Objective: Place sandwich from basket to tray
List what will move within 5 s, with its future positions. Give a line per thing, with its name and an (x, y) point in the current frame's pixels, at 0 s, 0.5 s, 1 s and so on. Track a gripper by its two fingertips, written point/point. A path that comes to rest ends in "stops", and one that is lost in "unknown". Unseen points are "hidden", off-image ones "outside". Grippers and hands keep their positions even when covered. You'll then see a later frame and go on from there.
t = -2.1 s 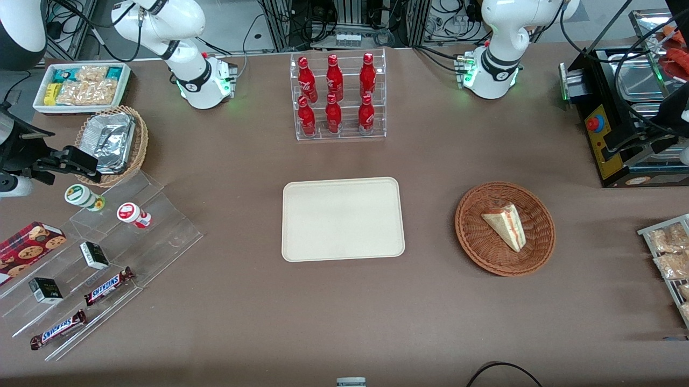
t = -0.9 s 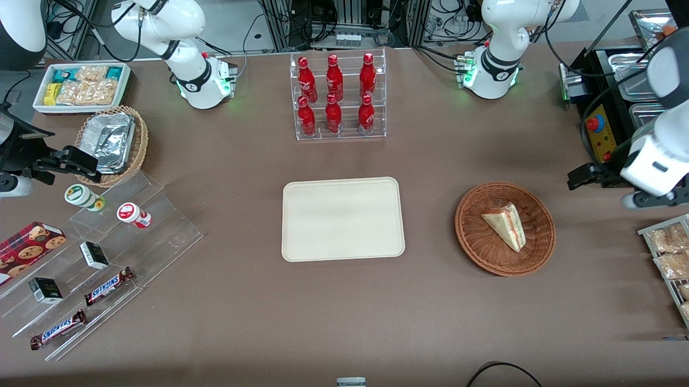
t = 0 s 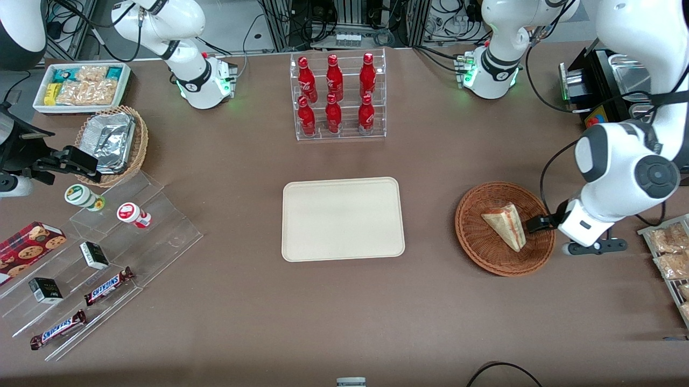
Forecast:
triangular sandwich: (506, 226) (506, 226) (506, 226) (506, 226) (506, 226) (506, 226) (506, 225) (504, 224) (469, 223) (411, 222) (369, 219)
gripper: (531, 230)/(564, 227) (527, 233)/(558, 225) (517, 238)/(541, 221) (509, 233)/(531, 214) (504, 227)/(525, 208) (499, 228)/(518, 210) (499, 224)/(510, 214) (503, 218)/(509, 213) (473, 215)/(477, 212) (407, 209)/(412, 208) (361, 204)/(366, 203)

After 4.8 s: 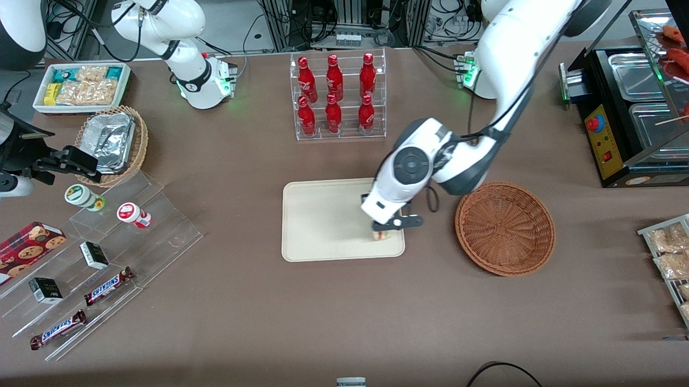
triangular sandwich: (379, 219) (358, 219) (342, 218) stops
gripper: (378, 205)/(383, 204) (346, 203)/(350, 203) (339, 208)/(343, 207) (340, 209)/(344, 209) (335, 210)/(349, 207) (324, 211)/(353, 205) (336, 209)/(369, 206) (386, 217)/(421, 215) (455, 214)/(493, 217) (518, 197)/(558, 203) (552, 181)/(597, 186)

